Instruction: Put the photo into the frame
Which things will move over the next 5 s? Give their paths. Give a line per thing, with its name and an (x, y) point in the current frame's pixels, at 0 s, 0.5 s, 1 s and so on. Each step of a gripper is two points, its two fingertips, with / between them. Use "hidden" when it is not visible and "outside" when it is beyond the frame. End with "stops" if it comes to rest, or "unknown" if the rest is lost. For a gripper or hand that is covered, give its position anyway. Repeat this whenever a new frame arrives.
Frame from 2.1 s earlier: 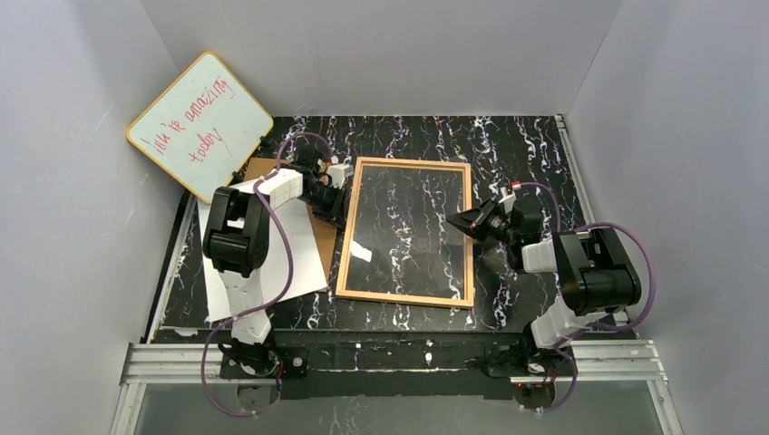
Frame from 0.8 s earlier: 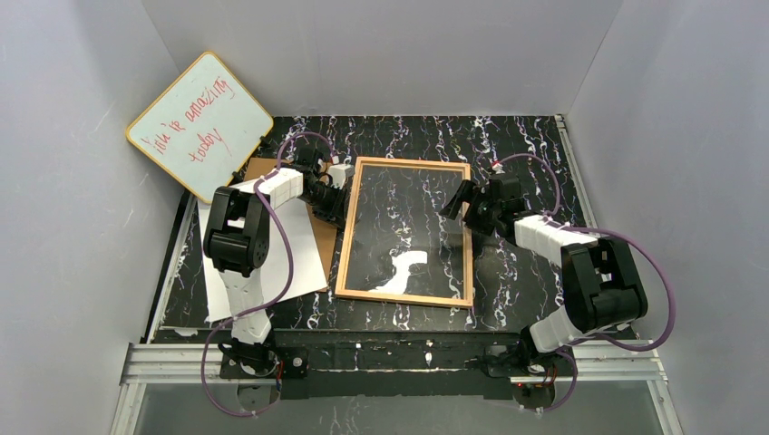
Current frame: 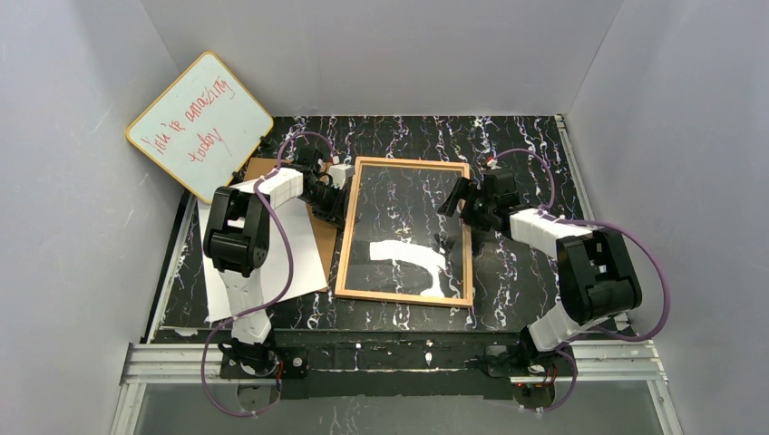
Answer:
clear plastic sheet: (408, 231) (408, 231) (408, 231) (407, 224) (405, 219) (403, 216) (403, 215) (403, 213) (399, 203) stops
robot's right gripper: (439, 211)/(463, 221) (436, 215)/(460, 224) (436, 211)/(462, 217) (435, 197)/(440, 199) (435, 192)/(435, 192) (432, 189)/(432, 189) (431, 181)/(431, 181) (431, 182)/(431, 182) (430, 176)/(430, 176) (431, 176)/(431, 176) (433, 166)/(433, 166)

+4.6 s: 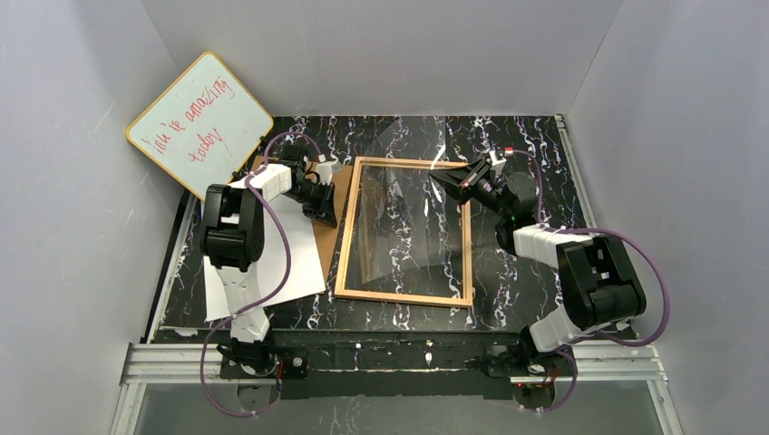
clear plastic sheet: (400, 202) (401, 204) (401, 207) (402, 210) (404, 215) (406, 220) (407, 225) stops
robot's right gripper: (431, 171)/(431, 171) (433, 167)/(433, 167) (432, 186)/(432, 186) (430, 173)/(430, 173) (431, 188)/(431, 188) (440, 195)/(440, 195) (444, 202)/(444, 202) (446, 205)/(446, 205) stops

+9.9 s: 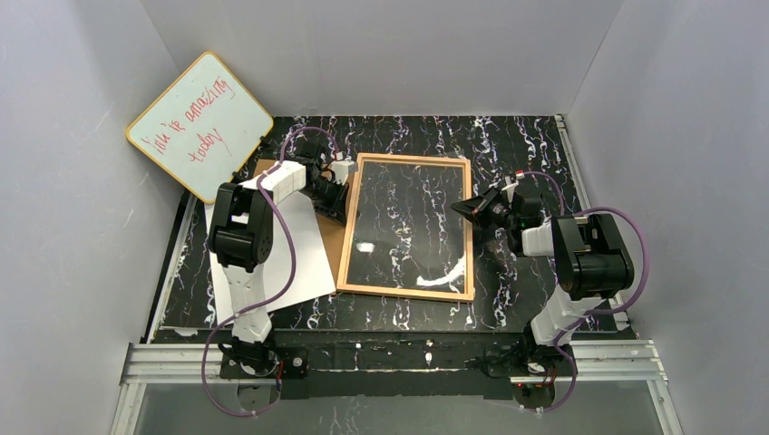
robot's right gripper: (453, 204)/(453, 204) (454, 203)/(454, 203) (449, 197)/(449, 197) (448, 194)/(448, 194) (442, 189)/(442, 189) (439, 182)/(439, 182) (438, 182)/(438, 182) (437, 192)/(437, 192) (444, 197)/(444, 197) stops

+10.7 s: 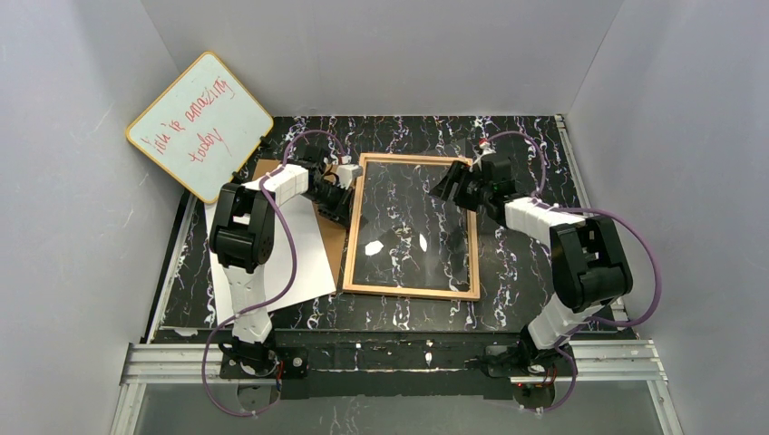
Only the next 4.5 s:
robot's right gripper: (431, 192)/(449, 199) (437, 206)/(466, 210) (442, 208)/(472, 210) (452, 199)/(482, 205) (452, 220)/(480, 228) (461, 199)/(487, 211) (451, 217)/(477, 226) (450, 255)/(480, 264) stops

